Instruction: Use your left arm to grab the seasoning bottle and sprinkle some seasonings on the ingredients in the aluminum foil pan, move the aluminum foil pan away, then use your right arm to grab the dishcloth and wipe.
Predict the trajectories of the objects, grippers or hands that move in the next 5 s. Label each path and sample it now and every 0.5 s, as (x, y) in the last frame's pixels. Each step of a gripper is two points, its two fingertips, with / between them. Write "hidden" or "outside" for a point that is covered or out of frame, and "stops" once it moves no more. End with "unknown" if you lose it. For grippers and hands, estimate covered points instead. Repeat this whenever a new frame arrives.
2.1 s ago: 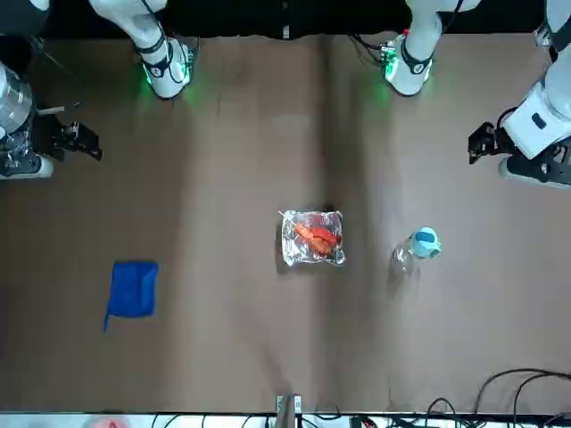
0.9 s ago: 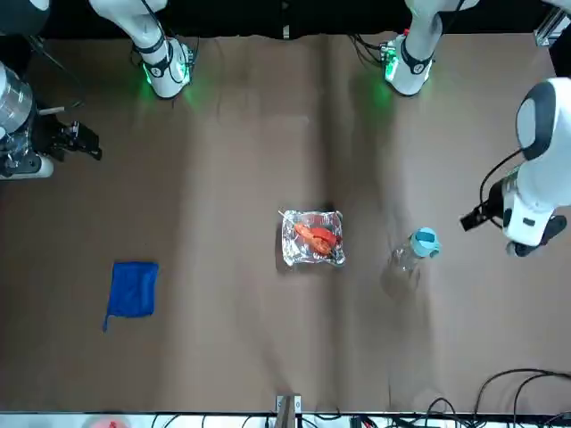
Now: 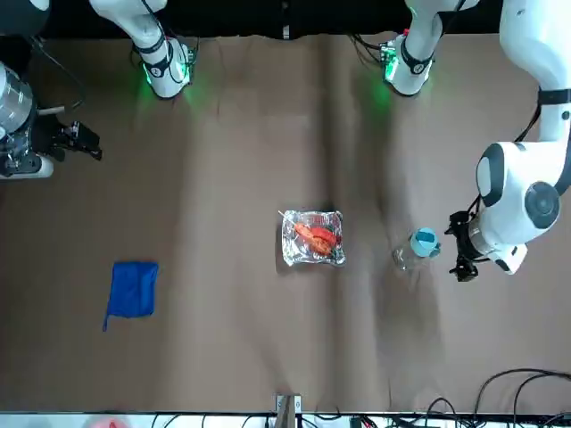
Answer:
right gripper: (451, 273)/(445, 233) (440, 267)/(433, 229) (434, 266)/(427, 229) (434, 265)/(427, 230) (433, 263)/(427, 230) (433, 262)/(428, 230) (434, 261)/(428, 231) (432, 260)/(428, 232) (430, 258)/(426, 232) (427, 256)/(425, 233) (426, 255)/(424, 234)

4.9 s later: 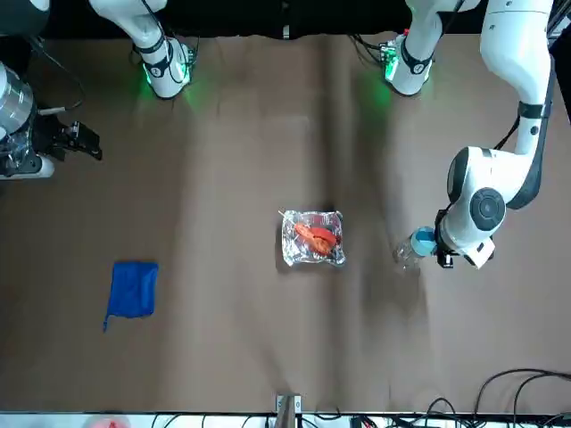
clear seasoning bottle with light blue cap: (415, 250) (415, 249) (415, 248) (405, 235) (395, 223) (380, 223) (371, 232) (371, 235) (371, 237) (371, 240) (371, 235)
right gripper: (426, 255)/(424, 234) (426, 254)/(424, 234) (426, 254)/(424, 234) (416, 242)/(410, 221) (406, 229)/(397, 208) (391, 224)/(373, 209) (381, 231)/(361, 220) (374, 235)/(365, 222) (367, 238)/(372, 224) (361, 240)/(378, 224) (358, 234)/(377, 218)

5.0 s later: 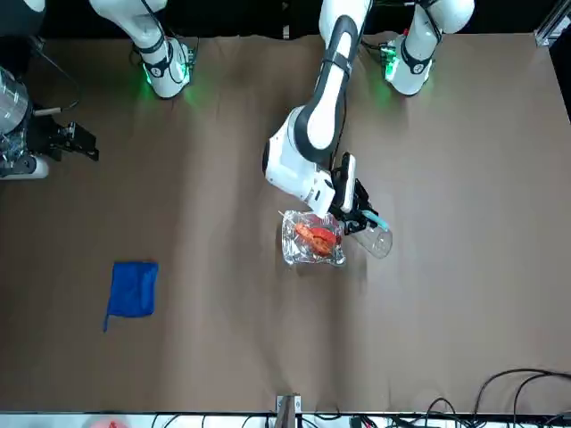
clear seasoning bottle with light blue cap: (371, 235) (376, 233) (374, 232) (371, 230) (369, 222) (371, 215) (390, 227) (404, 248) (402, 232) (406, 233) (409, 236)
right gripper: (358, 234)/(377, 218) (360, 233)/(379, 216) (357, 229)/(376, 212) (354, 226)/(373, 209) (356, 222)/(377, 205) (375, 221)/(374, 200) (402, 237)/(399, 210) (419, 254)/(415, 229) (417, 239)/(412, 216) (420, 238)/(416, 215) (423, 242)/(421, 218)

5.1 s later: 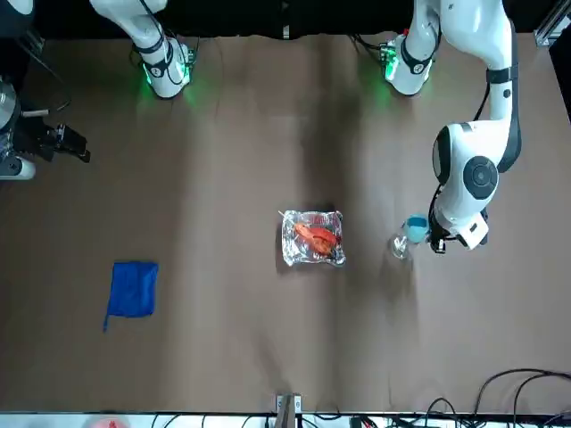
right gripper: (424, 243)/(421, 218) (429, 247)/(426, 219) (443, 258)/(441, 219) (457, 254)/(463, 213) (463, 245)/(472, 206) (459, 252)/(454, 239) (434, 235)/(431, 226) (419, 221)/(416, 208) (386, 222)/(383, 209) (353, 224)/(350, 212) (338, 239)/(337, 227)

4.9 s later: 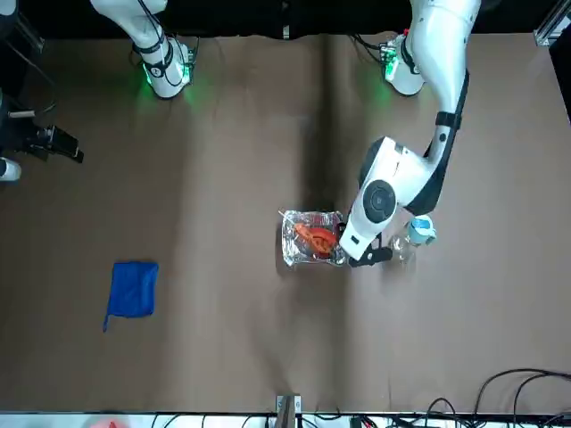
aluminum foil pan with food: (312, 237) (312, 237) (310, 238) (306, 211) (300, 181) (302, 172) stops
blue dishcloth: (133, 290) (133, 290) (133, 290) (133, 290) (133, 290) (133, 290) (133, 290) (133, 290) (133, 290) (134, 288) (145, 276)
left gripper: (81, 162)/(82, 154) (84, 162)/(85, 154) (85, 162)/(86, 154) (85, 162)/(86, 154) (100, 181)/(101, 173) (125, 248)/(126, 238) (142, 283)/(143, 272) (146, 282)/(148, 270) (146, 281)/(148, 271) (148, 278)/(150, 270) (160, 267)/(162, 259)
right gripper: (340, 239)/(337, 226) (328, 240)/(336, 230) (326, 238)/(333, 234) (321, 215)/(328, 211) (315, 189)/(321, 185) (317, 185)/(323, 181) (353, 207)/(350, 196) (422, 185)/(417, 170) (447, 155)/(442, 140) stops

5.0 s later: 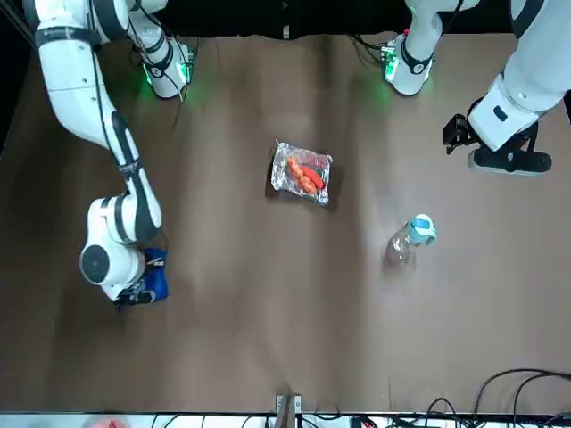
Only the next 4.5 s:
blue dishcloth: (145, 276) (205, 258) (249, 259) (273, 249) (264, 248) (263, 247) (277, 242) (271, 244) (267, 247) (264, 252)
left gripper: (160, 267)/(162, 259) (219, 246)/(222, 239) (264, 243)/(267, 236) (290, 234)/(293, 227) (283, 236)/(285, 229) (282, 236)/(285, 228) (297, 230)/(300, 223) (289, 235)/(292, 228) (285, 239)/(287, 233) (282, 243)/(284, 237)
right gripper: (448, 154)/(443, 139) (461, 158)/(458, 143) stops

